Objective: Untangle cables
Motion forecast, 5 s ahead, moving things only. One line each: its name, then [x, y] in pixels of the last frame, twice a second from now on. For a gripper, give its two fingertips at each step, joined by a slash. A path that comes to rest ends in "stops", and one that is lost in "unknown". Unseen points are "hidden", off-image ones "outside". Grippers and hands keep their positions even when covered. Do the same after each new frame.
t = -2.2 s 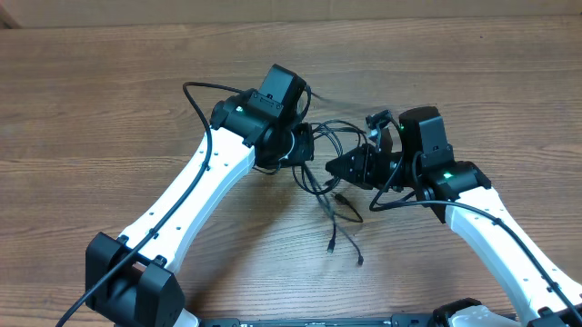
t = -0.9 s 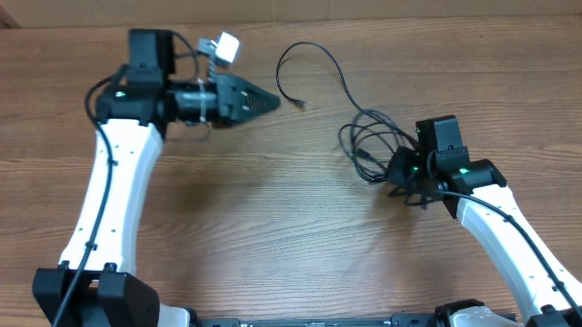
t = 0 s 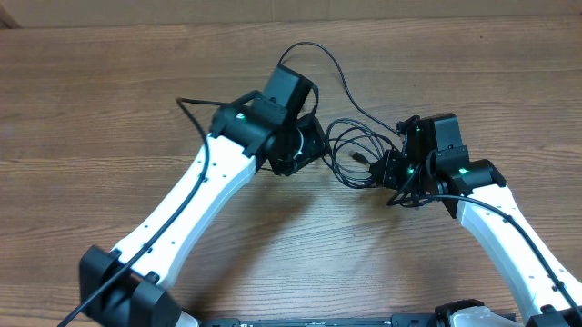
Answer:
long black cable: [350, 124] [350, 124] [350, 124] [352, 124] [364, 123] [380, 123] [372, 121] [364, 123] stops
short black cable: [361, 158] [361, 158] [361, 158] [365, 159] [386, 164] [411, 171] [391, 177] [383, 177] stops
black cable with silver plug: [366, 158] [366, 158] [366, 158] [367, 155] [396, 153] [433, 152] [410, 150] [396, 149] stops
robot's left gripper: [307, 160]/[327, 147] [320, 171]/[337, 163] [327, 165]/[329, 165] [342, 142]/[342, 142] [334, 132]/[334, 132] [315, 128]/[316, 129] [302, 128]/[320, 129] [334, 158]/[354, 153] [345, 158]/[365, 150] [357, 158]/[366, 153] [357, 166]/[357, 166]
robot's right gripper: [375, 171]/[375, 171] [371, 171]/[371, 171] [371, 172]/[371, 172] [377, 177]/[377, 177] [411, 175]/[411, 175] [456, 173]/[456, 173] [411, 161]/[411, 161] [405, 159]/[405, 159] stops

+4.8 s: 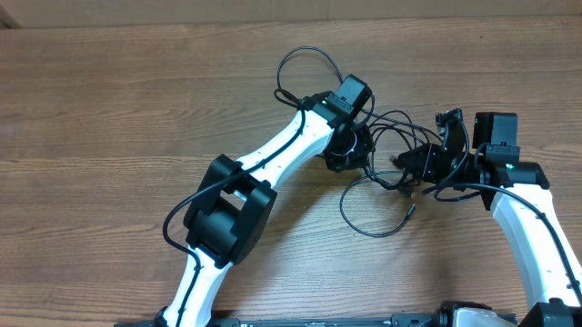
short black cable: [383, 179] [383, 179] [376, 177] [358, 180] [336, 183] [329, 183] [324, 171] [329, 142] [329, 154] [329, 157] [334, 167]
black cable with silver plug: [397, 152] [389, 144] [385, 140] [355, 140] [318, 142] [315, 145] [307, 141] [311, 91] [333, 116] [413, 101] [525, 118]
robot's left gripper: [365, 164]/[365, 163] [349, 134]/[349, 134] [353, 104]/[353, 104] [288, 86]/[288, 86] [285, 85]/[285, 85] [291, 90]/[291, 90] [265, 105]/[265, 105] [241, 110]/[241, 110] [242, 118]/[254, 116] [231, 128]/[271, 120] [231, 129]/[270, 120]
robot's right gripper: [403, 160]/[403, 160] [407, 162]/[407, 162] [424, 171]/[424, 171] [414, 170]/[440, 185] [353, 161]/[377, 156] [317, 131]/[323, 128] [339, 111]/[339, 111] [360, 37]/[360, 37] [356, 48]/[356, 48] outside outside

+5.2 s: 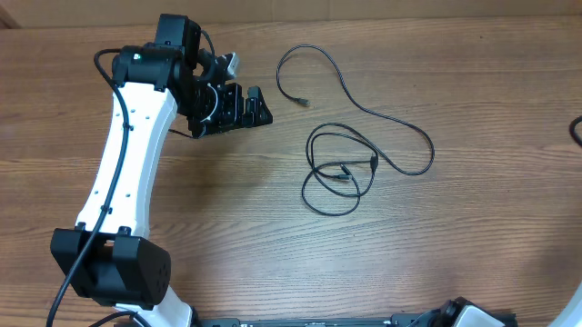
short black cable: [336, 174] [338, 173] [338, 173] [338, 173] [338, 173] [338, 173] [338, 173] [337, 170] [340, 142] [381, 77] [478, 65]
black cable with silver plug: [577, 133] [574, 158] [574, 180] [574, 185] [573, 192] [572, 204] [572, 204] [572, 204] [572, 204] hidden hidden
robot's right gripper: outside outside outside outside outside [528, 96]/[550, 138] [365, 115]/[400, 111] [357, 150]/[363, 148] [360, 96]/[360, 96] outside outside

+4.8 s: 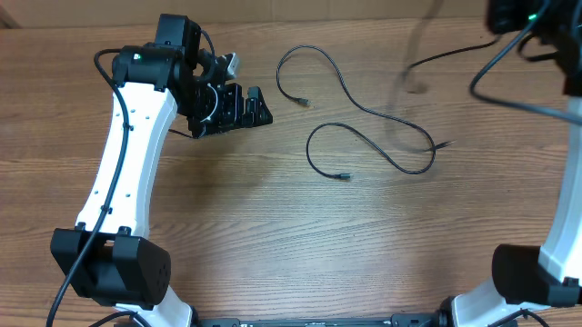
long black cable: [358, 118] [358, 118] [358, 118] [358, 118] [358, 118] [358, 117] [358, 113] [358, 110] [364, 103] [378, 92] [389, 86]
short black cable: [427, 77] [553, 47] [505, 62] [505, 60] stops
robot's right gripper: outside outside [533, 46]/[543, 49] [519, 42]/[557, 62] [491, 24]/[526, 52] [369, 86]/[406, 97] [359, 137]/[397, 133] [372, 119]/[408, 104] [365, 118]/[383, 107] [378, 105]/[379, 105] [412, 89]/[412, 89]

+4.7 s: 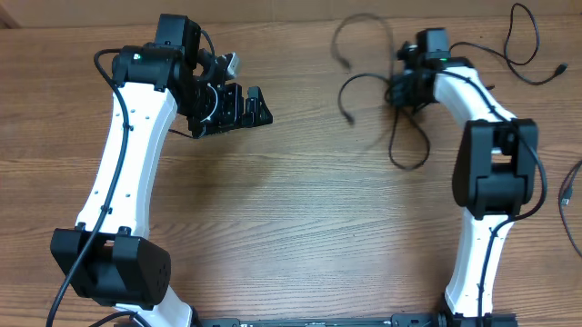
long black cable: [384, 87] [392, 85] [400, 84] stops
robot's right gripper: [400, 96]/[400, 96] [412, 89]/[412, 89] [402, 80]/[440, 78] [443, 41]/[497, 43] [453, 93]/[512, 96] [431, 181]/[482, 182] [426, 171]/[471, 177] [422, 172]/[466, 179] [416, 175]/[458, 184] [414, 201]/[456, 207] [439, 182]/[489, 178]

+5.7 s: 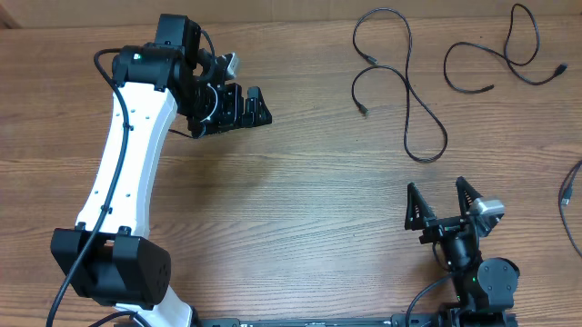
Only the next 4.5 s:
robot's left gripper: [230, 129]/[270, 121] [230, 129]/[270, 121] [230, 129]/[270, 121] [230, 129]/[270, 121] [230, 129]/[270, 121] [230, 129]/[270, 121] [230, 121]/[270, 115] [166, 137]/[225, 147] [85, 270]/[159, 274] outside
robot's right gripper: [413, 185]/[457, 180] [412, 186]/[456, 181] [421, 183]/[467, 182] [425, 182]/[472, 182] stops

